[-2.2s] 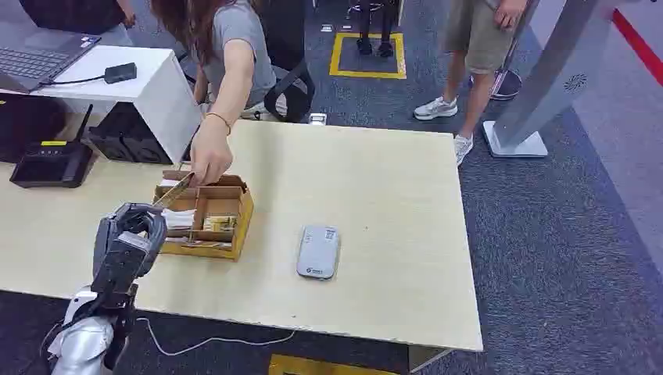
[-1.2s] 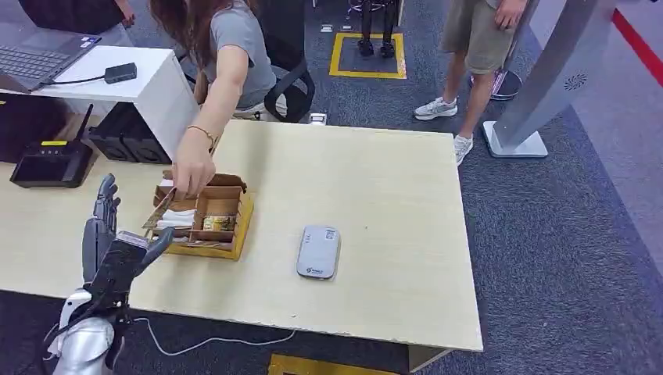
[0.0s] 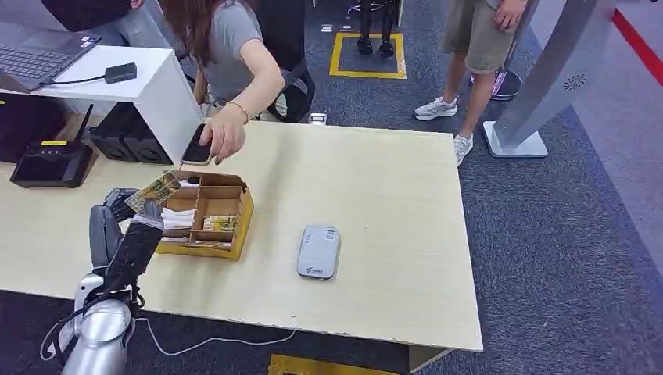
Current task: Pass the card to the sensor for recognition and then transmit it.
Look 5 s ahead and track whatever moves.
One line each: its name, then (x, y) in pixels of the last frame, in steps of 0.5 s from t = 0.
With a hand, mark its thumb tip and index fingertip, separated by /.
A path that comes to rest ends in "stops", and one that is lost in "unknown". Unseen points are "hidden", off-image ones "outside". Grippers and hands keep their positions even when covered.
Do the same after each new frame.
yellow patterned card: (153, 193) (224, 185) (284, 203) (306, 219) hidden (316, 239) (314, 216) (282, 180) (239, 158) (196, 140) (197, 133)
gray robot hand: (149, 203)/(135, 196) (219, 192)/(212, 184) (281, 206)/(280, 197) (308, 223)/(311, 213) (312, 232)/(318, 220) (320, 242)/(326, 230) (311, 221)/(318, 210) (274, 190)/(278, 177) (230, 169)/(231, 155) (186, 150)/(185, 135) (170, 149)/(167, 122)
seated woman's hand with bracelet: (202, 143)/(213, 154) (230, 126)/(232, 134) (239, 128)/(240, 137) (239, 128)/(240, 137) (239, 128)/(240, 137) (239, 128)/(240, 137) (238, 130)/(242, 138) (250, 134)/(249, 142) (237, 133)/(235, 141) (201, 128)/(202, 135) (203, 126)/(205, 134)

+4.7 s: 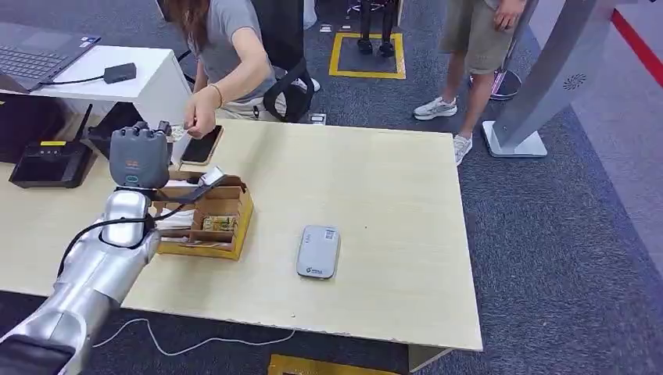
yellow patterned card: (179, 133) (208, 133) (238, 134) stops
gray robot hand: (168, 142)/(167, 127) (171, 154)/(167, 118) (173, 165)/(167, 110) (175, 169)/(168, 106) (177, 170)/(169, 103) (186, 179)/(186, 115) (193, 192)/(203, 129) (176, 213)/(198, 146) (160, 247)/(178, 184) (171, 229)/(185, 166) (181, 219)/(193, 157)
seated woman's hand with bracelet: (186, 126)/(190, 133) (214, 126)/(215, 134) (242, 126)/(241, 136) (245, 129)/(245, 139) stops
right bystander's hand: outside outside outside outside outside outside outside (425, 30)/(421, 41) (494, 59)/(488, 71) (548, 100)/(540, 112) (593, 133)/(585, 146)

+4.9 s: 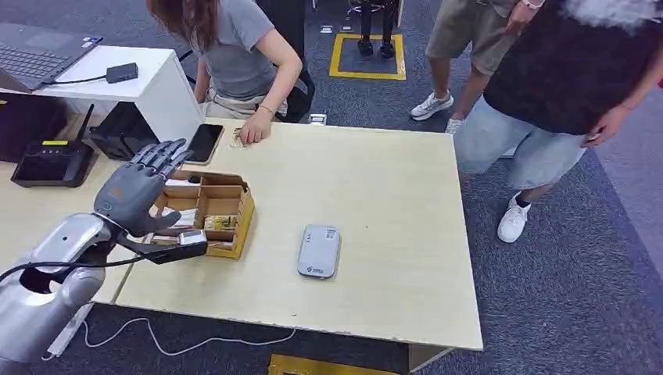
gray robot hand: (179, 214)/(192, 152) (186, 236)/(199, 175) (192, 252)/(206, 193) (195, 248)/(208, 190) (195, 258)/(210, 199) (201, 263)/(217, 205) (203, 267)/(221, 210) (203, 271)/(222, 216) (217, 252)/(224, 232) stops
seated woman's hand with bracelet: (242, 133)/(243, 142) (242, 133)/(243, 142) (242, 133)/(243, 142) (241, 133)/(242, 142) (241, 133)/(242, 142) (241, 133)/(242, 142) (241, 133)/(242, 142) (240, 133)/(241, 142) (230, 127)/(227, 136) (218, 156)/(215, 167) (208, 178)/(205, 192)
left bystander's hand: (508, 22)/(503, 33) (500, 17)/(497, 28) (494, 13)/(492, 23) (496, 12)/(495, 23) stops
right bystander's hand: (590, 133)/(582, 146) (605, 135)/(597, 145) (616, 135)/(608, 143) (612, 127)/(605, 135) (607, 126)/(601, 134) (603, 126)/(598, 134) stops

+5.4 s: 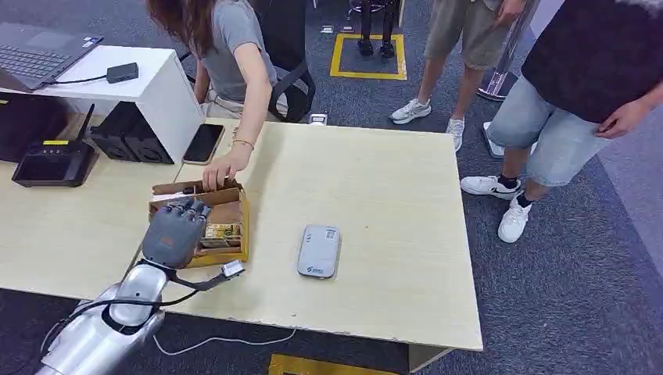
yellow cardboard organizer box: (200, 224) (204, 217) (207, 212) stops
gray robot hand: (203, 227)/(209, 209) (185, 190)/(191, 170) (192, 192)/(202, 148) (201, 204)/(215, 144) (204, 211)/(222, 150) (193, 200)/(213, 140) (182, 209)/(207, 153) (181, 222)/(209, 171) (181, 232)/(210, 185) (181, 239)/(208, 195) (202, 261)/(229, 208)
seated woman's hand with bracelet: (208, 176)/(205, 190) (214, 168)/(210, 179) (222, 149)/(217, 160) (228, 136)/(223, 147) (234, 134)/(230, 142) stops

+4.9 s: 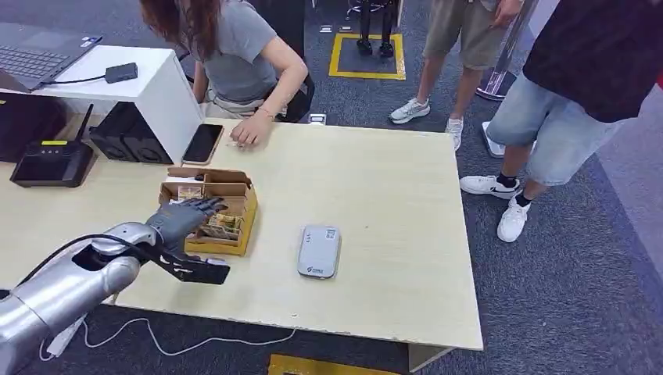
yellow cardboard organizer box: (207, 212) (220, 213) (231, 211) (230, 206) (229, 203) (229, 203) (229, 203) (229, 202) (235, 199) stops
pale yellow packet: (190, 201) (203, 201) (213, 200) (213, 197) (212, 195) (213, 195) (213, 194) (214, 193) (220, 190) stops
yellow packet: (225, 223) (240, 223) (251, 223) hidden hidden hidden hidden (254, 213) stops
gray robot hand: (199, 259)/(226, 206) (217, 262)/(243, 210) (239, 258)/(265, 207) (252, 256)/(279, 207) (254, 254)/(280, 206) (255, 251)/(278, 207) (255, 249)/(277, 205) (255, 243)/(268, 214) (252, 241)/(264, 212) (248, 235)/(257, 212) (246, 231)/(253, 212)
seated woman's hand with bracelet: (235, 132)/(231, 139) (220, 151)/(220, 162) (192, 169)/(194, 182) (193, 169)/(200, 185) (195, 180)/(212, 198) (192, 189)/(207, 203) (186, 161)/(190, 173) (186, 161)/(191, 173) (191, 159)/(196, 172) (194, 161)/(198, 174) (195, 163)/(199, 177)

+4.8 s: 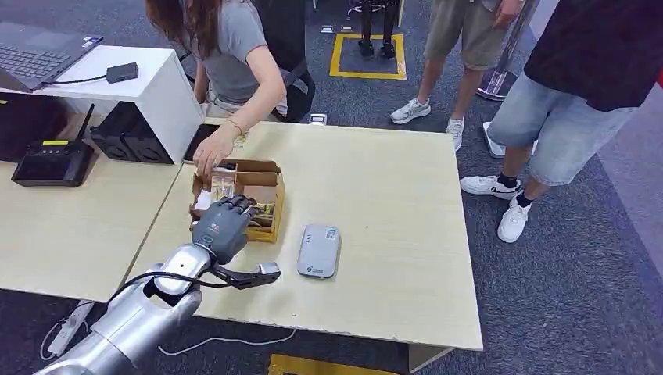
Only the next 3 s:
yellow cardboard organizer box: (237, 201) (238, 204) (238, 204) (238, 204) (234, 203) (212, 202) (211, 201)
pale yellow packet: (223, 191) (224, 193) (224, 193) hidden (219, 197) (194, 193) (193, 192)
yellow packet: (257, 211) (258, 214) (257, 210) (256, 193) (255, 170) (224, 131) (211, 133)
gray robot hand: (247, 233)/(255, 210) (244, 228)/(250, 214) (243, 221)/(249, 209) (243, 198)/(248, 183) (240, 169)/(246, 154) (208, 136)/(213, 122) (195, 139)/(198, 125)
seated woman's hand with bracelet: (195, 162)/(199, 175) (196, 164)/(200, 178) (196, 164)/(200, 178) (196, 163)/(200, 177) (193, 162)/(197, 175) (181, 152)/(181, 166) (228, 128)/(220, 143)
right bystander's hand: outside outside outside outside (593, 101)/(584, 110) (616, 126)/(611, 134) (585, 120)/(581, 127)

